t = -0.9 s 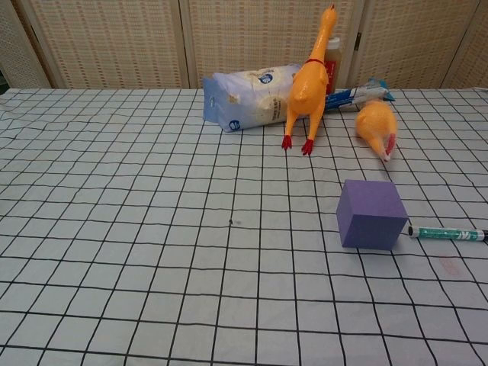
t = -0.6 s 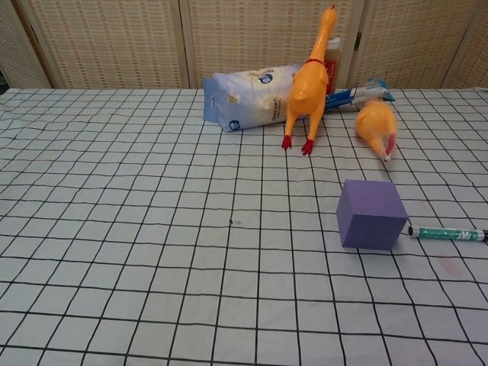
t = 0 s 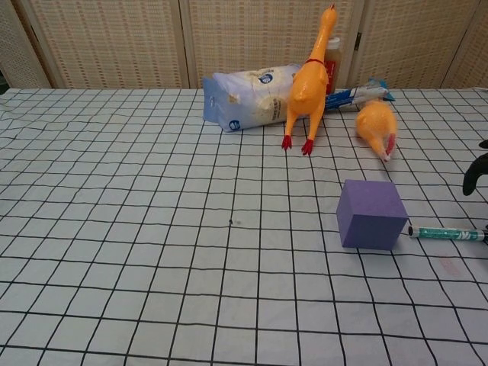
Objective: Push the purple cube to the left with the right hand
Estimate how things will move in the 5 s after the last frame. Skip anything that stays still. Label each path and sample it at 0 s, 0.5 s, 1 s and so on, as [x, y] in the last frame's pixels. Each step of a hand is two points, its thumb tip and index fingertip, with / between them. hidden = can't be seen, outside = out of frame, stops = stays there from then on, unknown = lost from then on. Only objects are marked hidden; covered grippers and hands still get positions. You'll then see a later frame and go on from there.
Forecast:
purple cube: [371, 214] [371, 214] [371, 214] [371, 214] [371, 214] [371, 214] [371, 214] [371, 214] [371, 214] [371, 214] [352, 217]
green and white marker: [453, 234] [453, 234] [453, 234] [460, 239] [465, 243] [470, 246] [471, 248] [479, 245] [486, 210] [450, 215] [419, 215]
five-fingered robot hand: [485, 228]/[467, 194] [457, 237]/[443, 210] [445, 245]/[438, 225] [448, 248]/[443, 231] [451, 252]/[448, 235] [454, 255]/[453, 239] [455, 256]/[455, 240] [464, 252]/[464, 235] [475, 219]/[476, 202] [431, 224]/[429, 208] [396, 225]/[394, 210]

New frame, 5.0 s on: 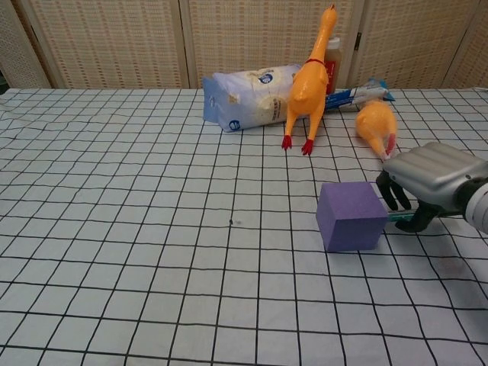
purple cube: [352, 217] [326, 221] [314, 222] [280, 222] [234, 221] [191, 220] [151, 218] [113, 217] stops
green and white marker: [419, 215] [392, 220] [379, 222] [344, 223] [302, 222] [262, 222] [224, 220] [183, 219] [193, 217] [268, 187] [384, 199]
five-fingered robot hand: [396, 225]/[394, 210] [377, 230]/[374, 214] [364, 232]/[361, 217] [332, 233]/[329, 217] [289, 233]/[286, 217] [248, 233]/[245, 217] [208, 230]/[205, 215] [168, 231]/[164, 215] [177, 227]/[173, 212] [252, 197]/[251, 182] [368, 210]/[367, 194]

